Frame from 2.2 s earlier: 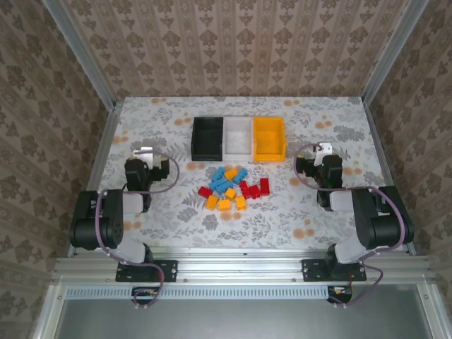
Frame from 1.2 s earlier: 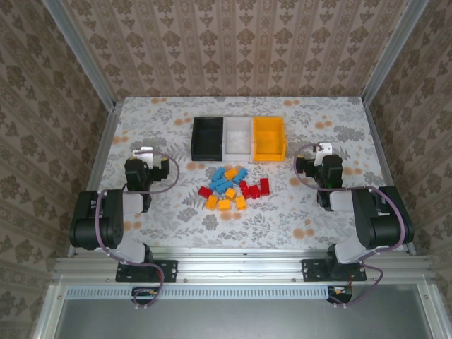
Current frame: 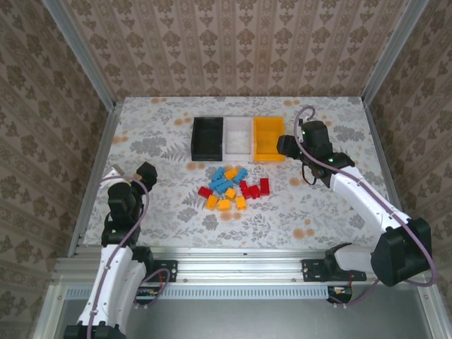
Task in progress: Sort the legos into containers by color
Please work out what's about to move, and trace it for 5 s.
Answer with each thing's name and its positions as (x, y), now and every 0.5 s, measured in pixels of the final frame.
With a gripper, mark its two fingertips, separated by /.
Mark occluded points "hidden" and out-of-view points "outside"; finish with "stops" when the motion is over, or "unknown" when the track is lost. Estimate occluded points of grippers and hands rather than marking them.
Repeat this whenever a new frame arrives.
long red brick: (265, 186) (265, 186) (265, 186) (265, 186) (267, 187) (270, 187) (271, 186) (256, 170) (221, 153) (209, 148) (209, 147)
robot's left gripper: (128, 180)/(145, 165) (189, 173)/(206, 167) (203, 176)/(220, 173) (200, 175)/(218, 173) (200, 176)/(218, 173) (200, 176)/(218, 173) (198, 177)/(216, 175) (185, 175)/(203, 169) (170, 173)/(187, 165) (172, 179)/(188, 170) (172, 178)/(188, 169)
robot's right gripper: (282, 142)/(298, 145) (263, 174)/(274, 172) (260, 184)/(274, 181) (261, 182)/(273, 180) (261, 182)/(272, 181) (264, 186)/(273, 186) (265, 184)/(273, 183) (259, 174)/(266, 173) (211, 147)/(218, 145) (201, 143)/(207, 140) (203, 141)/(209, 139)

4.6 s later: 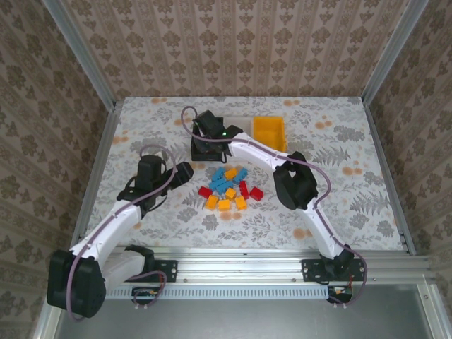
black bin: (207, 138) (209, 139) (210, 139) (213, 144) (214, 149) (213, 154) (211, 152) (210, 151) (210, 148) stops
white bin: (238, 138) (239, 138) (240, 138) (245, 144) (246, 147) (245, 148) (242, 147) (242, 147) stops
yellow bin: (269, 138) (271, 138) (272, 137) (278, 144) (278, 144) (276, 141) (273, 142) stops
long red brick: (208, 147) (209, 147) (210, 147) (210, 148) (209, 152) (207, 157) (205, 150) (204, 148) (205, 144) (206, 141) (206, 141)
robot's left gripper: (173, 178)/(189, 170) (172, 177)/(188, 169) (172, 178)/(188, 169) (172, 177)/(188, 168) (177, 180)/(194, 173) (187, 178)/(199, 172) (190, 177)/(201, 172) (197, 183)/(200, 182) (198, 175)/(201, 174) (191, 173)/(199, 171) (175, 174)/(191, 169)
robot's right gripper: (201, 142)/(207, 139) (204, 142)/(210, 140) (203, 144)/(211, 140) (204, 145)/(213, 141) (201, 148)/(210, 145) (201, 145)/(211, 140) (213, 141)/(226, 136) (241, 163)/(254, 158) (261, 195)/(276, 190) (254, 201)/(266, 195) (253, 196)/(261, 192)

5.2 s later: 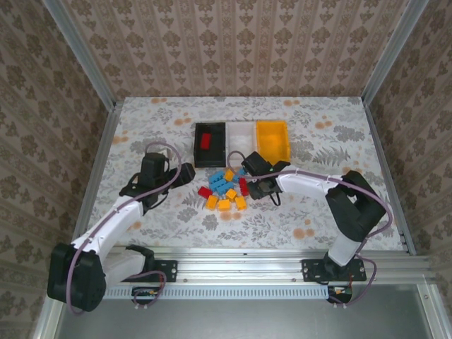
short red brick: (205, 192) (205, 192) (205, 192) (205, 192) (205, 192) (205, 192) (205, 192) (204, 193) (200, 193) (197, 187) hidden
robot's left gripper: (173, 177)/(190, 170) (169, 178)/(187, 171) (163, 179)/(181, 171) (164, 181)/(182, 172) (165, 181)/(183, 173) (188, 197)/(200, 193) (193, 202)/(204, 190) (200, 202)/(206, 192) (199, 199)/(202, 194) (193, 189)/(197, 184) (203, 138)/(208, 135)
robot's right gripper: (254, 192)/(261, 189) (226, 159)/(233, 155) (200, 146)/(206, 142) (205, 147)/(212, 142) (205, 150)/(213, 144) (216, 144)/(227, 137) (247, 169)/(258, 162) (253, 169)/(265, 164) stops

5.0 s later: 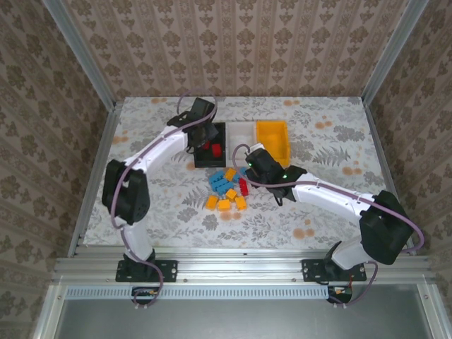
robot's left gripper: (203, 138)/(208, 135) (205, 140)/(212, 137) (204, 142)/(214, 139) (188, 146)/(204, 140) (176, 169)/(193, 162) (178, 172)/(194, 166) (177, 176)/(200, 168) (179, 176)/(201, 168) (181, 175)/(203, 167) (171, 177)/(191, 166) (165, 186)/(184, 173)
robot's right gripper: (253, 172)/(265, 167) (253, 173)/(265, 167) (252, 173)/(265, 167) (242, 190)/(254, 185) (239, 188)/(251, 184) (244, 185)/(260, 181) (247, 186)/(263, 184) (250, 185)/(259, 184) (250, 183)/(258, 182) (237, 167)/(245, 164) (207, 150)/(215, 146)

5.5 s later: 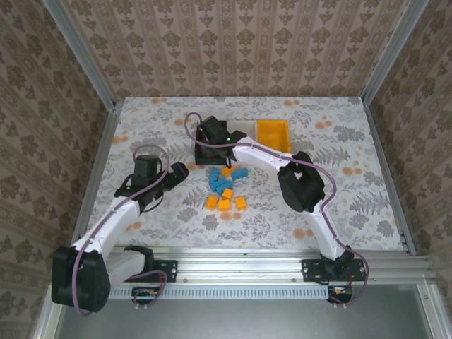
yellow brick: (240, 203) hidden hidden hidden hidden hidden hidden hidden (266, 147) stops
robot's left gripper: (166, 186)/(184, 172) (170, 185)/(187, 172) (190, 187)/(210, 178) (190, 186)/(209, 177) (190, 183)/(209, 175) (190, 183)/(209, 175) (188, 179)/(208, 171) (186, 180)/(207, 173) (187, 180)/(207, 172) (180, 181)/(200, 171) (169, 187)/(187, 174)
robot's right gripper: (206, 147)/(215, 142) (214, 157)/(225, 151) (238, 204)/(252, 196) (238, 207)/(249, 200) (238, 204)/(247, 197) (242, 194)/(249, 190) (259, 140)/(268, 138) (267, 139)/(275, 138) (266, 140)/(276, 138) (239, 168)/(250, 163) (225, 196)/(241, 191)

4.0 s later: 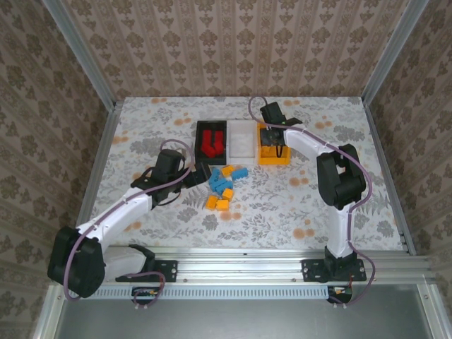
small square yellow brick: (227, 194) hidden hidden hidden hidden (240, 193) hidden hidden hidden hidden (275, 134)
robot's left gripper: (187, 180)/(207, 172) (180, 181)/(200, 171) (169, 187)/(187, 174) (169, 187)/(188, 175) (171, 187)/(189, 174) (180, 187)/(199, 176) (181, 187)/(199, 176) (188, 186)/(207, 177) (218, 183)/(237, 179) (213, 184)/(233, 181) (193, 178)/(213, 172)
robot's right gripper: (266, 140)/(276, 138) (240, 166)/(251, 162) (225, 196)/(242, 191) (225, 194)/(236, 190) (235, 193)/(244, 190) (237, 186)/(249, 182) (238, 197)/(247, 193) (244, 188)/(251, 185) (269, 144)/(277, 144) (265, 139)/(275, 138) (248, 151)/(261, 146)

